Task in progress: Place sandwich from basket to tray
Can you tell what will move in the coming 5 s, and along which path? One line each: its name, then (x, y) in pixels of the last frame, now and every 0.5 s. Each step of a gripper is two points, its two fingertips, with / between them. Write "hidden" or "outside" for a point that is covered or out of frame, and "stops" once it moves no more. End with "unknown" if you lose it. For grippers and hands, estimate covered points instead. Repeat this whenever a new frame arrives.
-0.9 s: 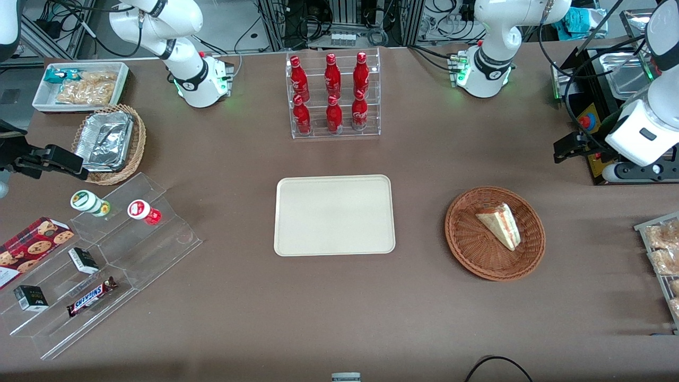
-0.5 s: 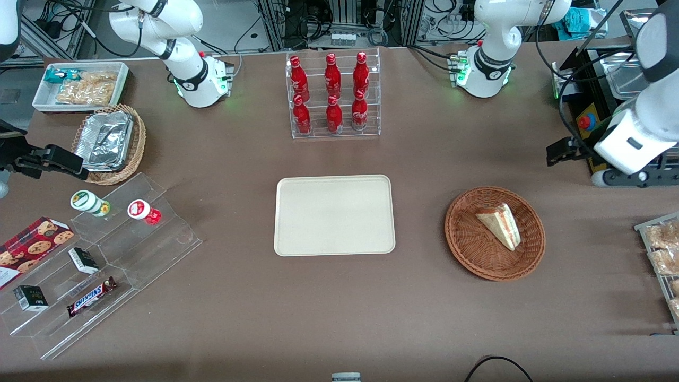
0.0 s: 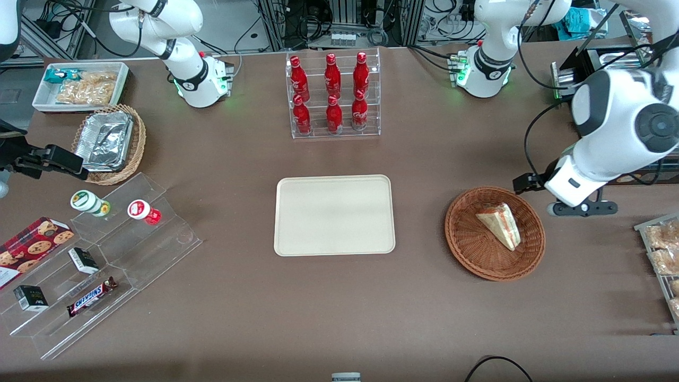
wedge sandwich: (501, 226) (501, 226) (501, 226) (501, 226) (500, 226) (483, 221) (422, 221) (372, 216) (341, 210) stops
gripper: (518, 191)/(553, 190) (502, 209)/(531, 201) (494, 219)/(513, 200) (489, 223)/(505, 203) (497, 220)/(502, 214) (482, 210)/(487, 208) (414, 208)/(418, 207) (363, 202)/(367, 201) (337, 196)/(341, 195) (331, 199)/(344, 197) (340, 198)/(370, 190)

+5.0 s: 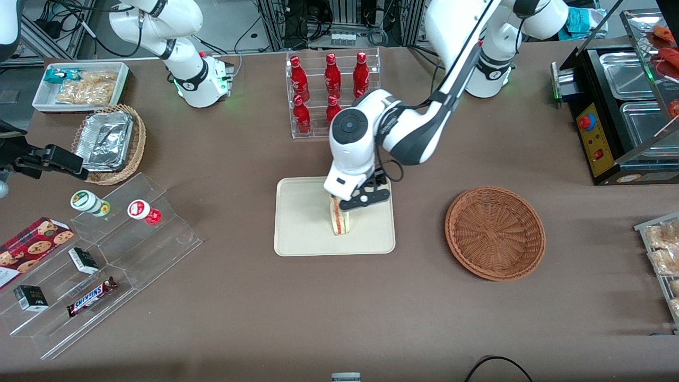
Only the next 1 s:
gripper: (344, 198)/(373, 190) (409, 210)/(441, 202) (479, 183)/(515, 179)

